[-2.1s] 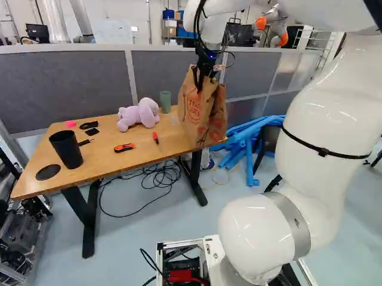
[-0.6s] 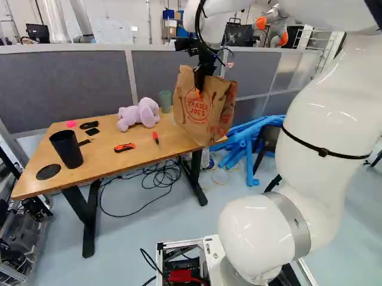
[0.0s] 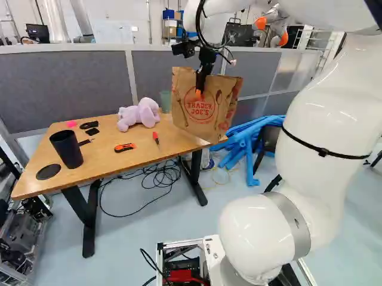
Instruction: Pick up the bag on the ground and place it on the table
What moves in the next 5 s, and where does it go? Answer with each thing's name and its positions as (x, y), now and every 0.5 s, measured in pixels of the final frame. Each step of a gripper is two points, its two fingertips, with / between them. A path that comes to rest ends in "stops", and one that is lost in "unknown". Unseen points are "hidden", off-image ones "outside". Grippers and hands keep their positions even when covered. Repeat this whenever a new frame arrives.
brown Trader Joe's paper bag: (205, 105) (204, 104) (203, 103) (201, 102) (201, 102) (200, 101) (197, 103) (194, 107) (194, 111) stops
robot's right gripper: (198, 97)/(199, 97) (198, 97)/(198, 96) (198, 97)/(198, 96) (198, 97)/(198, 96) (198, 97)/(197, 96) (197, 97)/(197, 96) (193, 96)/(193, 96) (192, 102)/(192, 101) (192, 106)/(191, 106) (193, 108)/(190, 104) (197, 108)/(187, 96)

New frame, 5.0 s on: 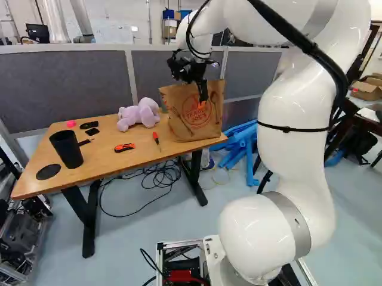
brown Trader Joe's paper bag: (194, 111) (194, 111) (194, 111) (194, 111) (194, 111) (194, 109) (193, 106) stops
robot's right gripper: (197, 108)/(187, 96) (198, 102)/(187, 88) (199, 95)/(187, 81) (199, 92)/(188, 77) (199, 92)/(188, 77) (199, 92)/(188, 77) (199, 92)/(188, 77) (199, 92)/(188, 77) (199, 93)/(188, 78) (198, 96)/(190, 79) (196, 101)/(192, 82)

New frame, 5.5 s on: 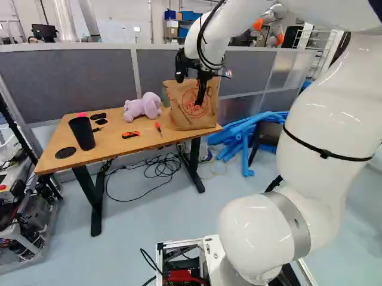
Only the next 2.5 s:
robot's right gripper: (195, 107)/(197, 87) (193, 113)/(203, 94) (193, 119)/(210, 103) (194, 123)/(216, 112) (195, 125)/(220, 120) (197, 127)/(222, 125)

